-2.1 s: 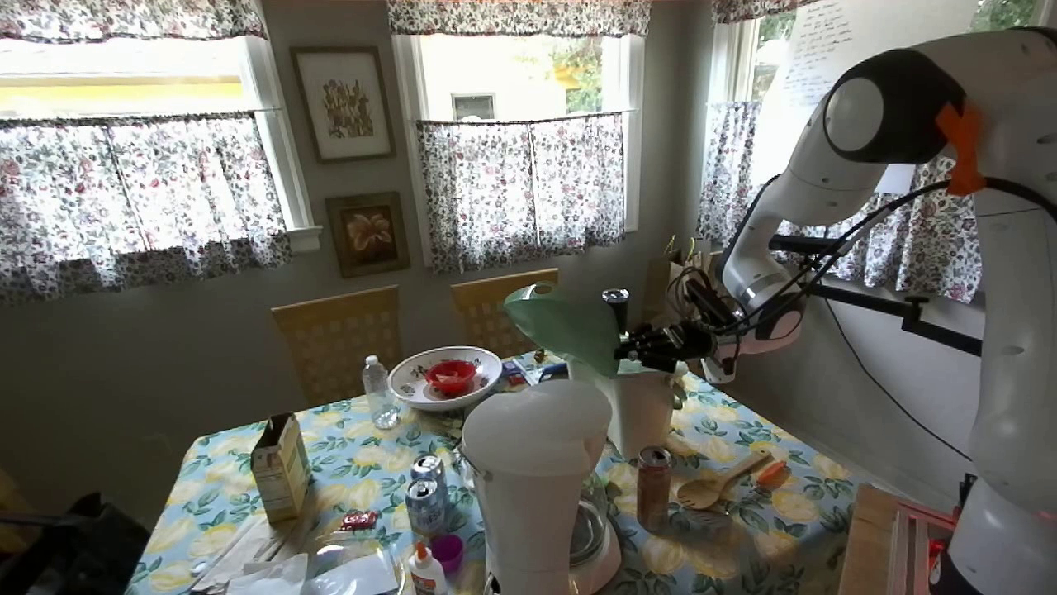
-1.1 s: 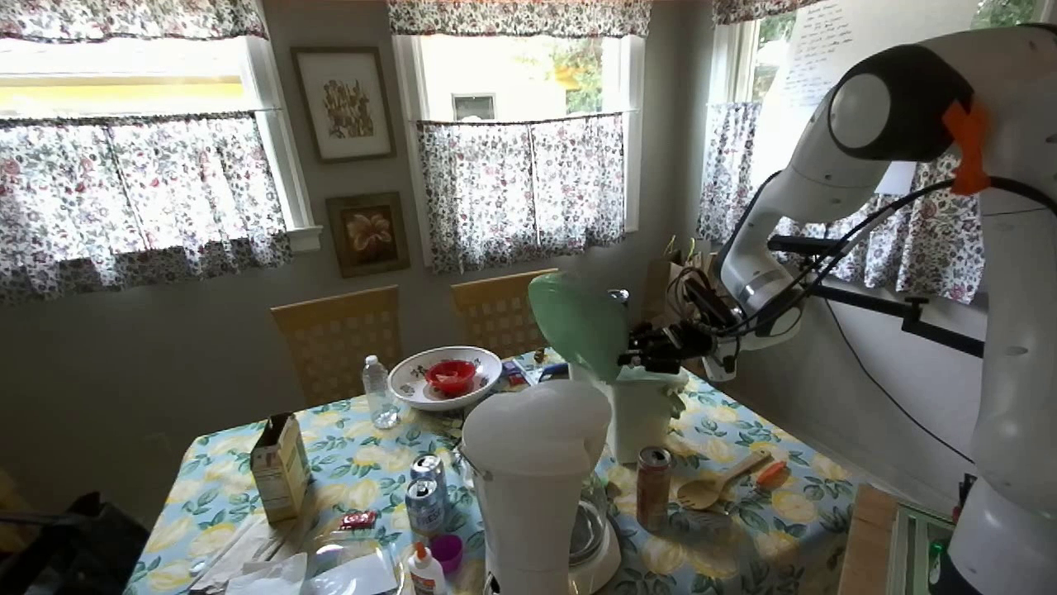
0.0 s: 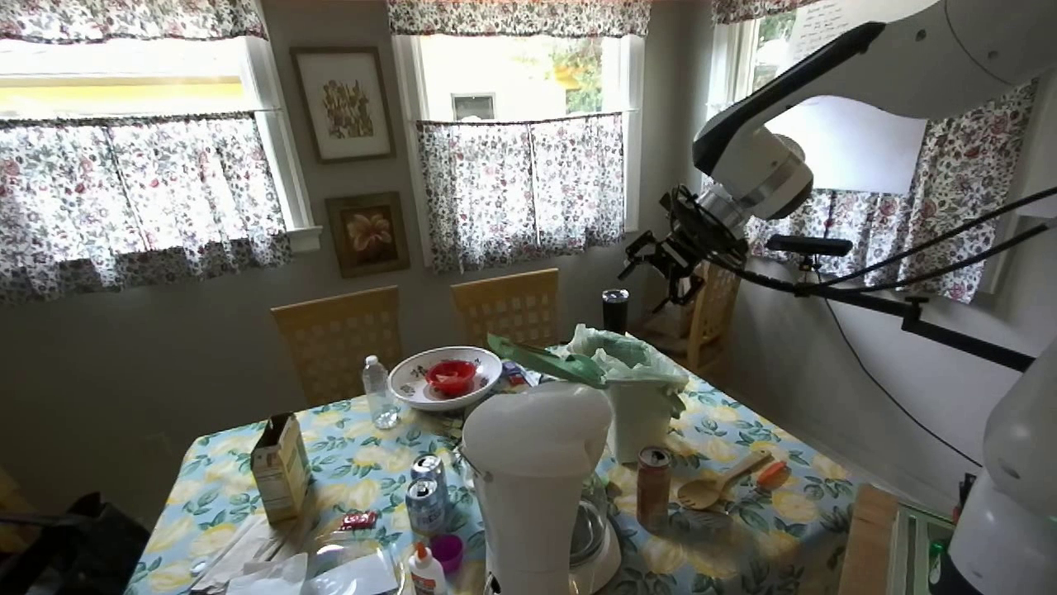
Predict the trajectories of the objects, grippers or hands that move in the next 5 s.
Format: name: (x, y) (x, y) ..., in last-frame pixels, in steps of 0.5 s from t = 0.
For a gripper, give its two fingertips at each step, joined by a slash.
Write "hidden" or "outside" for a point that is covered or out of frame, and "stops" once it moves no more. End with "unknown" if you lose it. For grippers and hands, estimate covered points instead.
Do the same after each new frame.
gripper: (655, 313)/(623, 282) (661, 318)/(624, 292) (605, 320)/(567, 292) (564, 329)/(528, 297) (554, 340)/(525, 310) (529, 350)/(507, 319) (529, 343)/(512, 310) (531, 342)/(525, 308) (525, 325)/(525, 290) (535, 319)/(537, 286) (508, 347)/(507, 312)

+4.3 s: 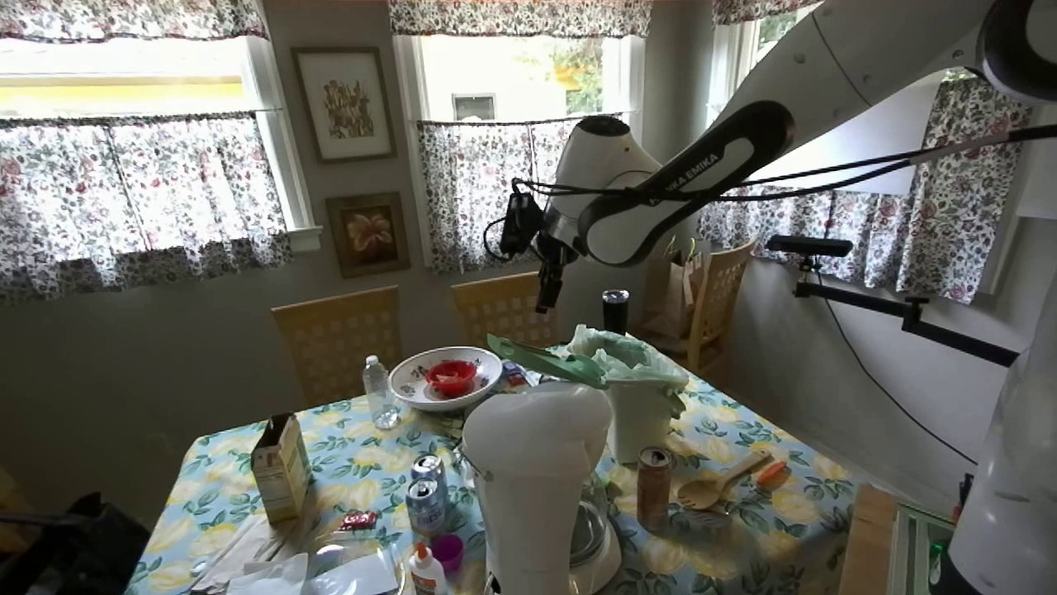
green bin lid: (547, 362) (547, 362) (547, 362) (547, 362) (547, 362) (548, 362) (553, 356) (561, 345) (569, 334) (581, 325) (595, 318)
gripper: (540, 309)/(543, 277) (518, 340)/(517, 306) (506, 349)/(505, 314) (499, 365)/(498, 329) (490, 379)/(493, 341) (499, 366)/(506, 328) (519, 375)/(526, 337) (537, 356)/(547, 319) (554, 334)/(567, 298) (579, 314)/(594, 280) (604, 301)/(623, 270)

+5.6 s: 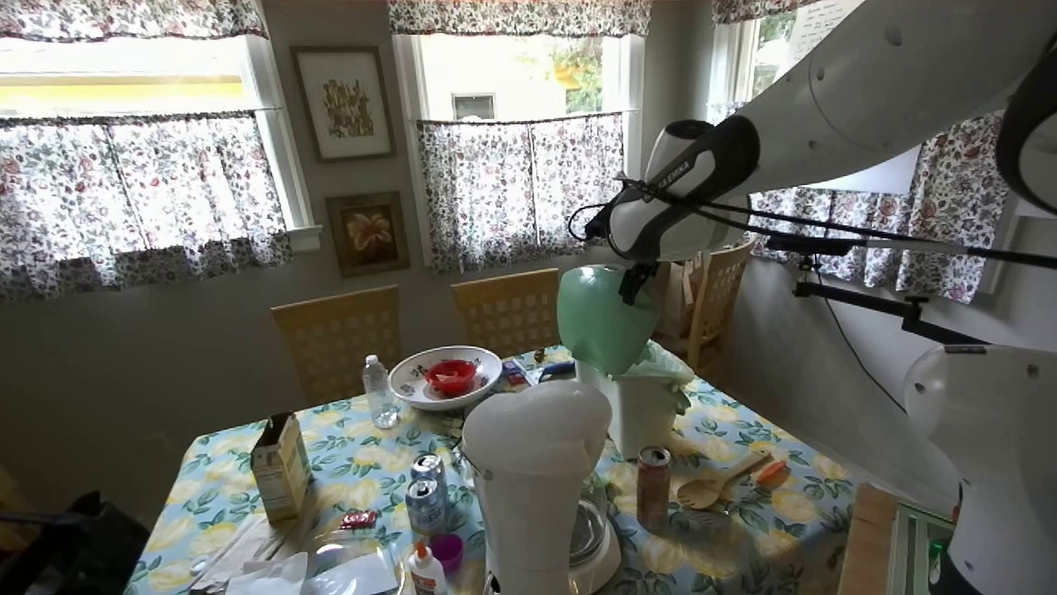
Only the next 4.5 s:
green bin lid: (606, 317) (608, 317) (608, 317) (608, 317) (608, 317) (629, 355) stops
gripper: (629, 301)/(650, 274) (634, 300)/(655, 276) (636, 290)/(651, 271) (623, 271)/(626, 265) (617, 281)/(618, 280) (637, 297)/(637, 297) (626, 301)/(630, 295) (612, 303)/(627, 291) (626, 316)/(639, 307) (656, 315)/(669, 305)

